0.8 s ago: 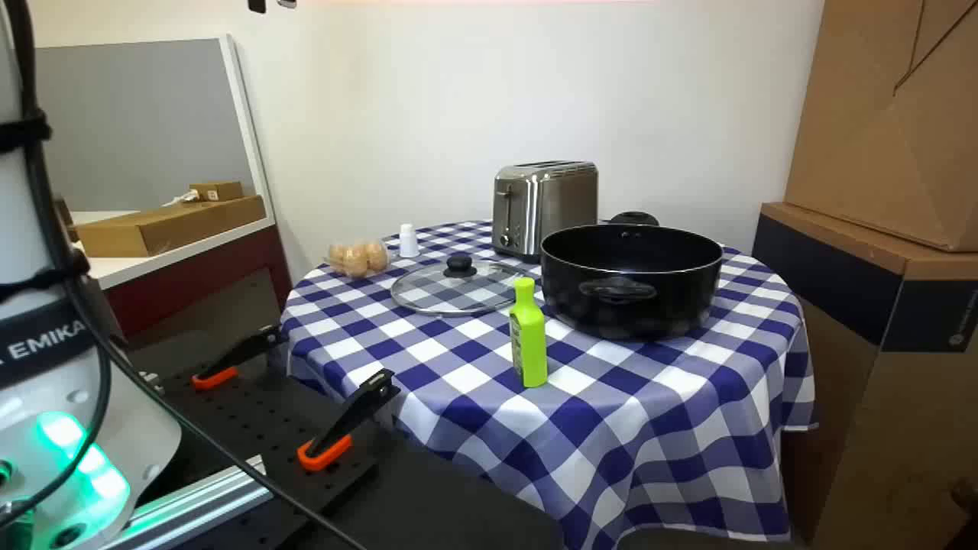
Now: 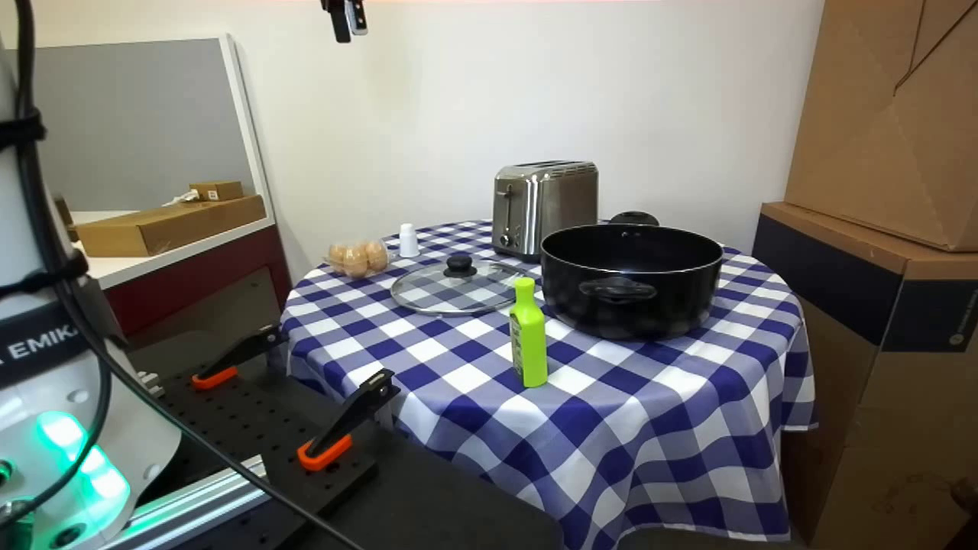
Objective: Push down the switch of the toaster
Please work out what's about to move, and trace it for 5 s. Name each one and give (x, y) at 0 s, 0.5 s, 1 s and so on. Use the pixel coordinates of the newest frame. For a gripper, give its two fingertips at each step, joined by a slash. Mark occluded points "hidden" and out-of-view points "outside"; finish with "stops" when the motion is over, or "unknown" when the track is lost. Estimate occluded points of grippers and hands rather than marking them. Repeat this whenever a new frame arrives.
toaster lever: (503, 192) (503, 192) (503, 192) (503, 192) (503, 192) (503, 199) (503, 217) (503, 226) stops
gripper: (365, 36)/(349, 44) (425, 85)/(420, 89) (472, 112)/(471, 112) (501, 145)/(501, 145) (515, 175)/(515, 175) (499, 193)/(499, 193) (500, 217)/(500, 217) (499, 226)/(499, 226) (494, 222)/(494, 222) (466, 185)/(465, 185) (457, 141)/(457, 141)

